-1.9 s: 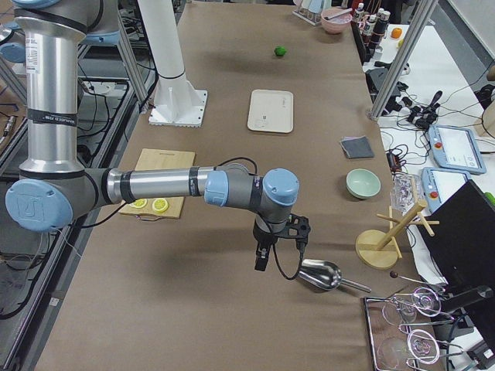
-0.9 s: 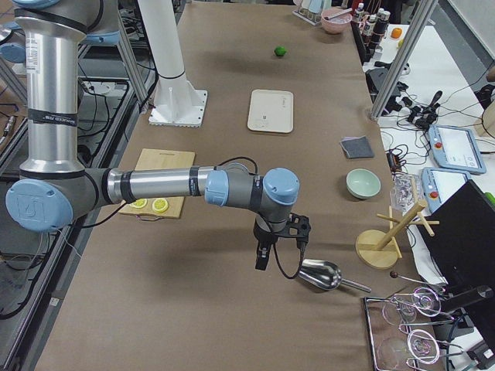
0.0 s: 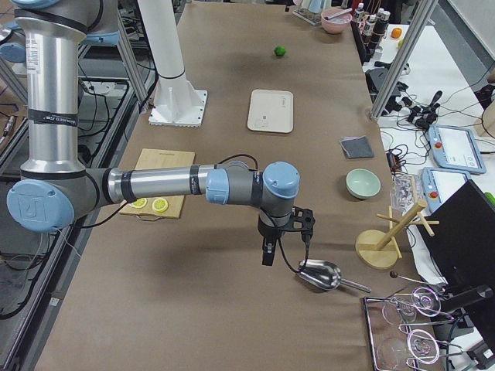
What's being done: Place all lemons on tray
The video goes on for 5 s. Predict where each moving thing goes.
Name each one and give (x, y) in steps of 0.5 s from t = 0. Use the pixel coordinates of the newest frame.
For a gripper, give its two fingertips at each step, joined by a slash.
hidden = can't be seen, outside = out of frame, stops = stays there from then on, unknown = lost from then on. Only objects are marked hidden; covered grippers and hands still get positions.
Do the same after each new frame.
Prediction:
yellow lemon: hidden hidden (265, 201) (265, 201) (265, 201) (265, 201) (265, 201) (265, 202) (266, 199) (268, 192) (275, 166)
green lime: (280, 51) (280, 51) (280, 51) (280, 51) (280, 51) (280, 51) (283, 43) (287, 30) (288, 33) (285, 52) (280, 73)
robot's left gripper: (287, 7)/(289, 14) (292, 20)/(293, 28) (289, 32)/(290, 40) (282, 42)/(283, 50) (280, 46)/(281, 53) (280, 48)/(281, 54) (279, 47)/(280, 51) (286, 29)/(286, 33) (290, 25)/(291, 30) (284, 50)/(286, 55) (279, 74)/(281, 79)
robot's right gripper: (269, 236)/(267, 262) (277, 218)/(270, 242) (283, 202)/(271, 220) (286, 192)/(275, 209) (283, 192)/(273, 209) (280, 196)/(270, 212) (278, 195)/(269, 211) (274, 193)/(265, 209) (271, 192)/(262, 208) (270, 190)/(263, 201) (277, 158)/(274, 169)

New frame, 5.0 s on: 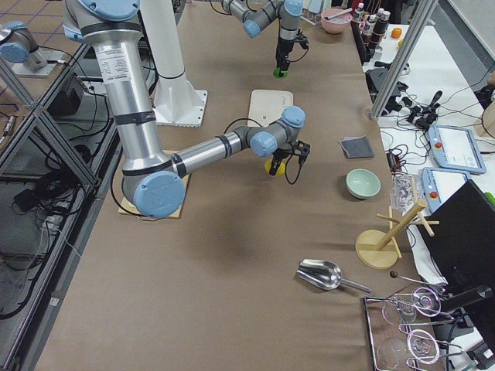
yellow lemon: (275, 167) (272, 147) (270, 126) (271, 117) stops
green lime: (280, 73) hidden hidden hidden (278, 97) hidden hidden hidden hidden (278, 97) (278, 97)
robot's left gripper: (279, 74)/(281, 79) (277, 92)/(280, 97) (277, 95)/(279, 101) (279, 88)/(283, 98) (291, 60)/(294, 70) (294, 42)/(294, 51) (293, 26)/(292, 33) (287, 5)/(286, 10) outside outside outside
robot's right gripper: (277, 159)/(274, 170) (274, 128)/(274, 139) (268, 118)/(269, 128) (272, 109)/(273, 119) (271, 105)/(272, 120) (286, 110)/(285, 125) (295, 125)/(297, 139) (303, 168)/(309, 186) (299, 216)/(302, 240) (289, 233)/(290, 260) (290, 229)/(292, 256)

